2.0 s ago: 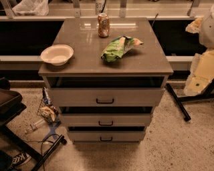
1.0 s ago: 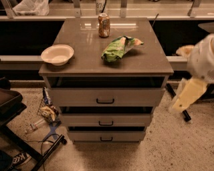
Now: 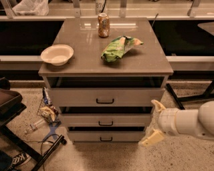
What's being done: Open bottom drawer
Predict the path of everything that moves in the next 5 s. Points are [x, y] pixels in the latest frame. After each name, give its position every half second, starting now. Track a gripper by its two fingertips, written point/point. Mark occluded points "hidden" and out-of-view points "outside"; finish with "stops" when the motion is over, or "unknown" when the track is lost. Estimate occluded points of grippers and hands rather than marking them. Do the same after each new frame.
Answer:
robot gripper: [152, 101]/[140, 144] [151, 100]/[135, 139] [147, 106]/[132, 143] [148, 116]/[134, 152] [146, 124]/[136, 159] [143, 128]/[136, 164] [139, 130]/[132, 164] [135, 132]/[127, 163] [131, 133]/[123, 162] [127, 130]/[120, 158] [125, 127]/[117, 153]

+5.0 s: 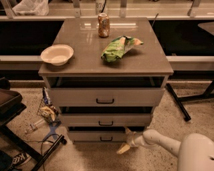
grey drawer with black handle: [106, 135] [106, 135] [106, 135] [106, 136] [106, 138] [106, 138] [106, 139] [106, 141] [106, 142] [106, 143] [106, 144]
robot gripper: [125, 127]/[117, 153] [123, 127]/[116, 150] [120, 129]/[115, 145] [118, 132]/[116, 141] [117, 137]/[115, 143] [117, 137]/[116, 143] [118, 139]/[117, 145] [119, 142]/[118, 148] [121, 145]/[120, 151] [122, 146]/[121, 153] [122, 148]/[121, 154]

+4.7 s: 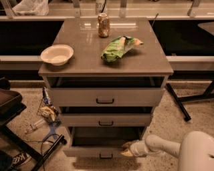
robot gripper: [122, 146]/[121, 153] [122, 149]/[121, 155] [123, 150]/[121, 156] [123, 150]/[121, 156] [123, 150]/[121, 156] [123, 150]/[121, 156] [123, 148]/[121, 159] [127, 143]/[122, 165] [129, 141]/[123, 165] [127, 143]/[122, 161] [131, 142]/[128, 151]

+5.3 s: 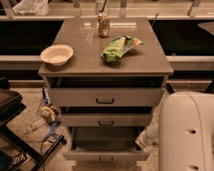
grey drawer with black handle: [106, 145] [106, 145] [106, 145] [106, 145] [106, 145] [106, 145] [106, 145] [106, 148] [106, 151] [106, 153] [106, 154]
robot gripper: [135, 140]/[135, 142] [134, 139]/[134, 141] [130, 138]/[130, 140] [125, 139]/[125, 141] [122, 141]/[122, 143] [122, 142]/[122, 144] [124, 147]/[124, 149] [128, 152]/[128, 154] [132, 158]/[132, 160] [134, 162]/[134, 165] [132, 164]/[132, 167]

